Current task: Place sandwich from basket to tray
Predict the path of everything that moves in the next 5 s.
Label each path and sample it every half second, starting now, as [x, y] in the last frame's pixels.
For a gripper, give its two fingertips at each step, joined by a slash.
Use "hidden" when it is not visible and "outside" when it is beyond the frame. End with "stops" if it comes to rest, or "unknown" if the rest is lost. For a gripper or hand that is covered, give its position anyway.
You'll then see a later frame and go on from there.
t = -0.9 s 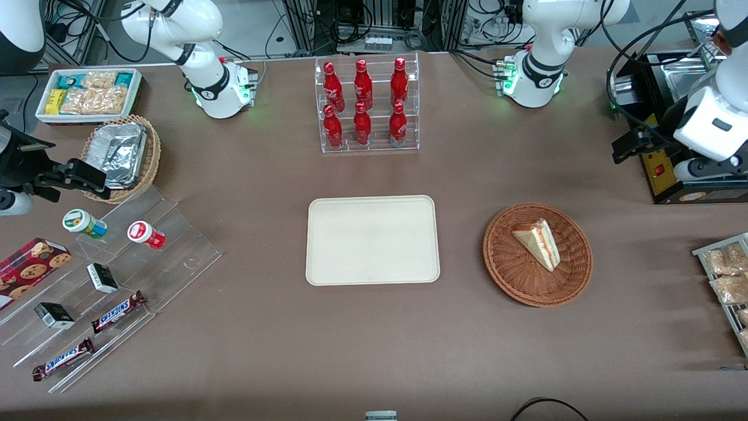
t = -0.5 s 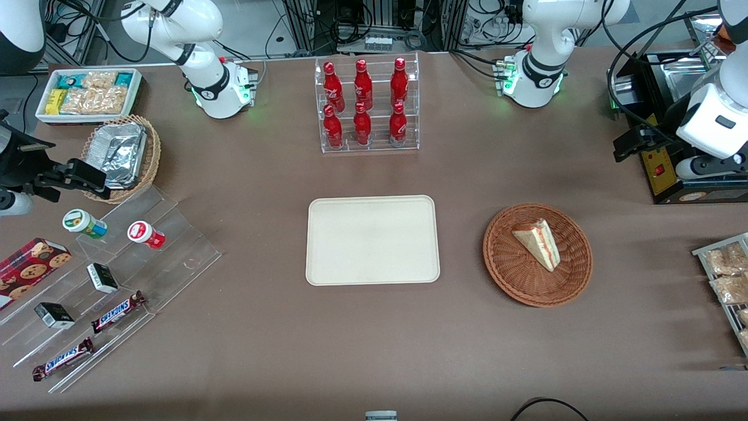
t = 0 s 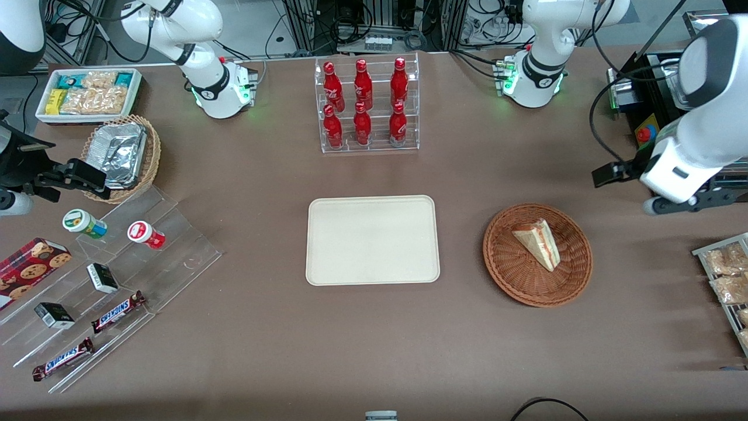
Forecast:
triangular sandwich: [538, 243] [538, 243] [538, 243] [538, 243] [538, 243] [538, 243] [538, 243] [535, 244] [530, 244] [524, 245] [498, 243]
gripper: [598, 183]/[641, 176] [581, 207]/[619, 197] [560, 219]/[593, 203] [552, 227]/[582, 210] [543, 233]/[571, 215] [534, 239]/[561, 220] [529, 241]/[553, 223] [534, 235]/[542, 228] [543, 234]/[547, 231] [544, 230]/[549, 228] [500, 219]/[506, 219]

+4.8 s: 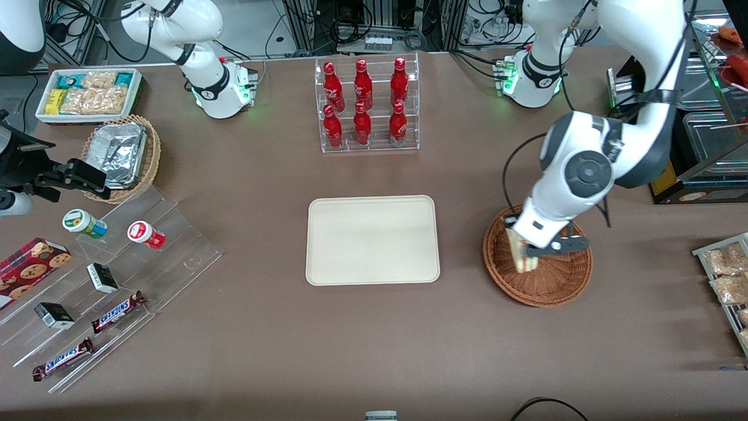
triangular sandwich: [521, 246] [471, 239] [434, 237] [416, 241] [407, 242] [401, 242] stops
gripper: [522, 226]/[528, 225] [472, 213]/[478, 213] [434, 216]/[439, 217] [417, 224]/[423, 224] [410, 227]/[415, 227] [401, 227]/[407, 227] [397, 228]/[411, 228] [388, 229]/[419, 230] [387, 231]/[421, 231] [407, 243]/[444, 239] [472, 249]/[512, 240]

